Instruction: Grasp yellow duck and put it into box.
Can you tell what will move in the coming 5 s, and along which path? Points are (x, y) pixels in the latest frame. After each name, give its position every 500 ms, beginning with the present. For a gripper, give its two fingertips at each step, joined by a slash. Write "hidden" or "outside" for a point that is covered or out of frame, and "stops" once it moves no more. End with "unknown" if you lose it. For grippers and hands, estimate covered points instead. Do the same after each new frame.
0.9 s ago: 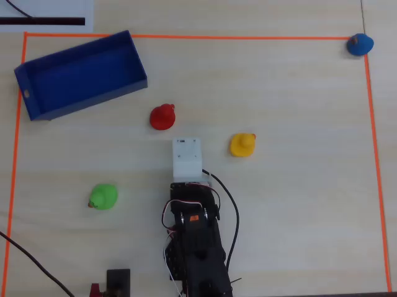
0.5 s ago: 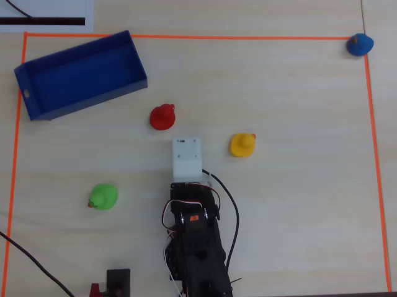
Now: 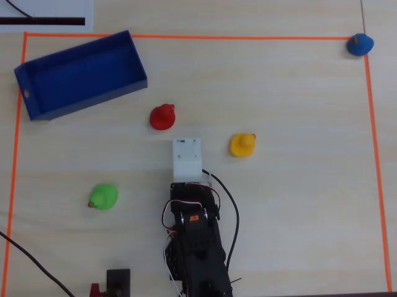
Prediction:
yellow rubber duck: (243, 145) (243, 145) (243, 145) (243, 145) (243, 145) (243, 145) (243, 145) (247, 143) (247, 133) (192, 110) (125, 101)
gripper: (188, 184)/(188, 184) (188, 184)/(188, 184) (188, 184)/(188, 184) (188, 184)/(188, 184) (192, 141)/(192, 141) (256, 111)/(255, 111) (266, 139)/(252, 130) (262, 140)/(248, 133) (275, 129)/(272, 127) (206, 100)/(202, 99) (126, 73)/(122, 74)

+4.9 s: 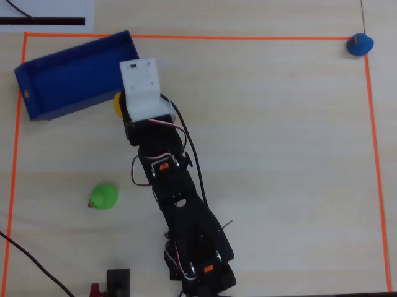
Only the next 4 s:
yellow rubber duck: (127, 103) (116, 92) (106, 82) (102, 77) stops
gripper: (136, 85)/(131, 85) (104, 38)/(99, 38) (112, 53)/(95, 54) (169, 4)/(168, 3) (205, 147)/(205, 147) (196, 180)/(196, 180) (196, 187)/(196, 187) (194, 184)/(194, 184) (193, 184)/(193, 184)

